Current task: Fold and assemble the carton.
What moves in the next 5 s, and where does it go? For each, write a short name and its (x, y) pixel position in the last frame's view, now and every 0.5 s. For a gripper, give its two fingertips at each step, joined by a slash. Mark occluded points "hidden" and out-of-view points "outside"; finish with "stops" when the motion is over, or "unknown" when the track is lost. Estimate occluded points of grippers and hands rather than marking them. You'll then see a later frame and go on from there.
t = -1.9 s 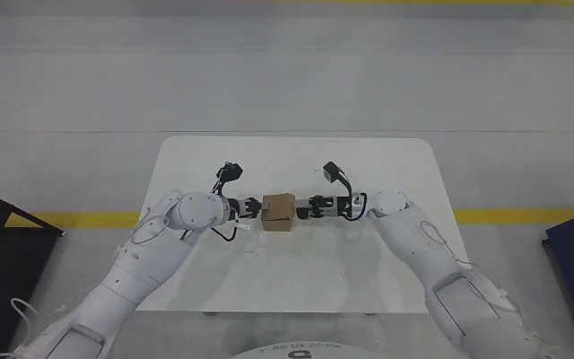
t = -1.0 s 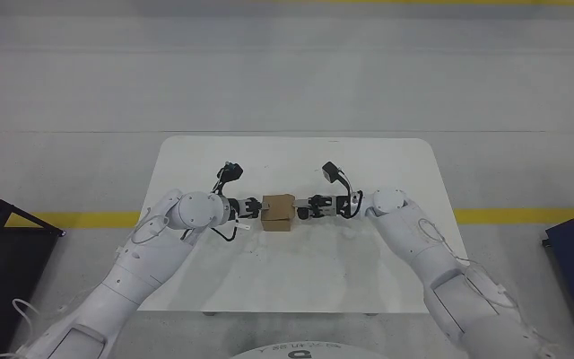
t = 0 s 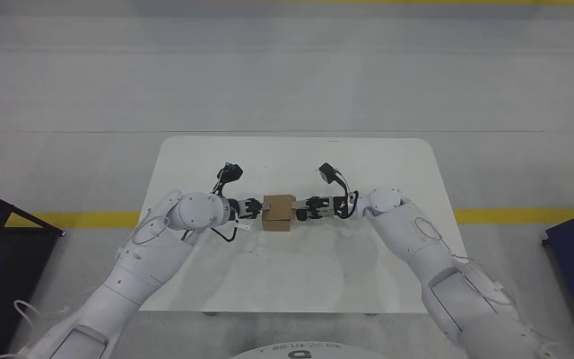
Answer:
robot's left gripper: (257, 208)/(272, 205) (256, 208)/(273, 205) (255, 209)/(273, 206) (256, 209)/(273, 206) (256, 209)/(274, 206) (259, 205)/(274, 202) (263, 199)/(277, 197) stops
robot's right gripper: (290, 203)/(297, 211) (293, 202)/(299, 211) (296, 201)/(301, 210) (296, 203)/(301, 211) (292, 206)/(298, 214) (294, 204)/(299, 212) (296, 199)/(298, 209) (301, 197)/(301, 211) (306, 192)/(303, 206) (301, 201)/(302, 213) (299, 205)/(300, 215)

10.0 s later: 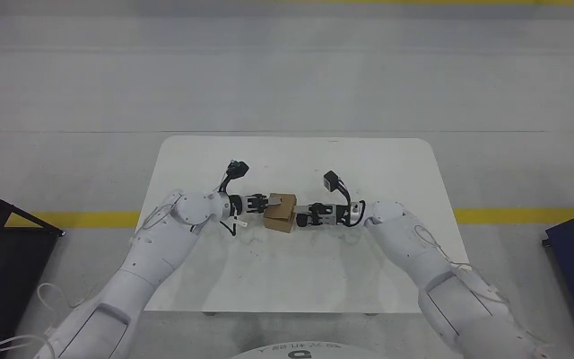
robot's left gripper: (263, 202)/(283, 200) (261, 204)/(282, 201) (261, 204)/(282, 201) (261, 203)/(282, 201) (261, 203)/(282, 201) (262, 203)/(282, 201) (262, 203)/(282, 201) (260, 200)/(284, 198) (210, 185)/(228, 181) (215, 187)/(233, 183) (215, 187)/(233, 183)
robot's right gripper: (293, 207)/(297, 217) (293, 207)/(298, 218) (297, 205)/(301, 217) (289, 206)/(296, 219) (289, 207)/(296, 219) (287, 209)/(293, 218) (290, 202)/(295, 214) (297, 199)/(300, 210) (291, 190)/(292, 190) (277, 208)/(277, 208) (272, 206)/(272, 206)

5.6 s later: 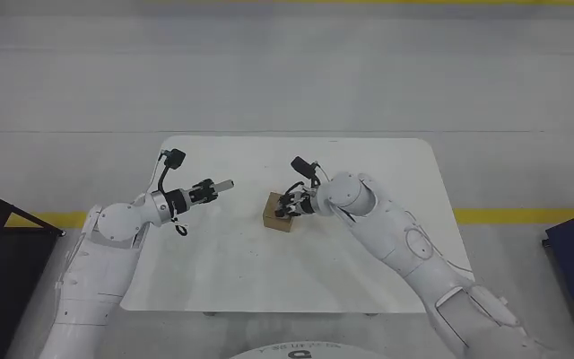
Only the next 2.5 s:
robot's right gripper: (274, 207)/(275, 207) (276, 205)/(276, 205) (289, 189)/(289, 189) (290, 204)/(291, 205) (298, 179)/(299, 180) (343, 147)/(337, 168)

